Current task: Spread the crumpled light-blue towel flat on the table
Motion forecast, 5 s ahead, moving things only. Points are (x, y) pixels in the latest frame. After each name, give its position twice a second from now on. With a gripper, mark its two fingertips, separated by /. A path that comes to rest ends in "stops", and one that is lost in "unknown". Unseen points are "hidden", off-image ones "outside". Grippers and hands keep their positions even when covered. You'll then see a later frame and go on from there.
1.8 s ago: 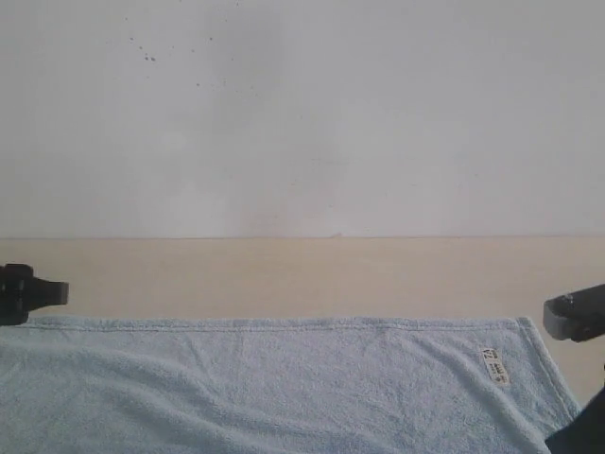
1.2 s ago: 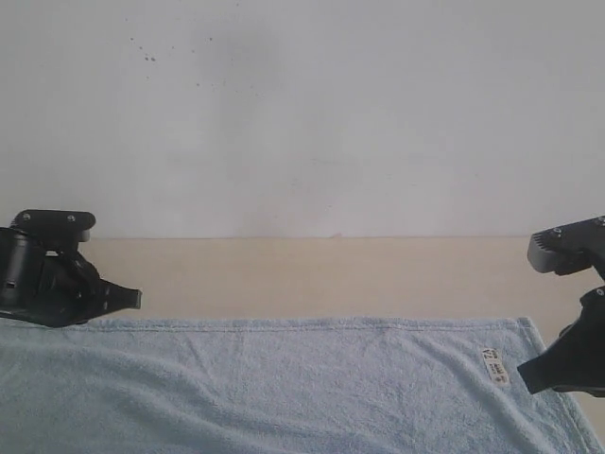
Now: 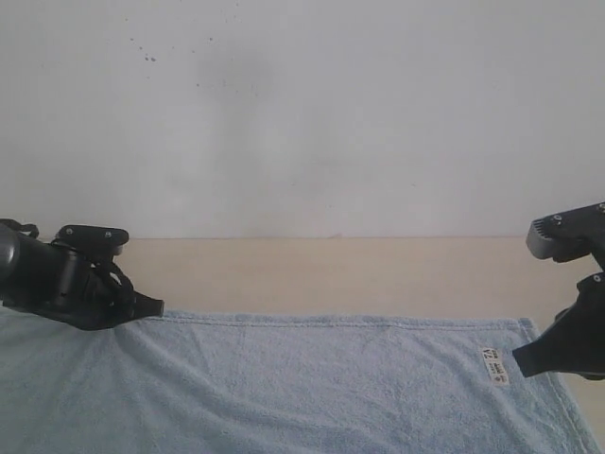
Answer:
robot's left gripper: (113, 314)/(117, 314) (68, 282)/(72, 282) outside/(4, 285) outside outside outside outside outside outside outside outside
robot's right gripper: (545, 358)/(546, 358) (524, 355)/(524, 355) (523, 305)/(523, 305) outside outside outside outside outside outside outside outside

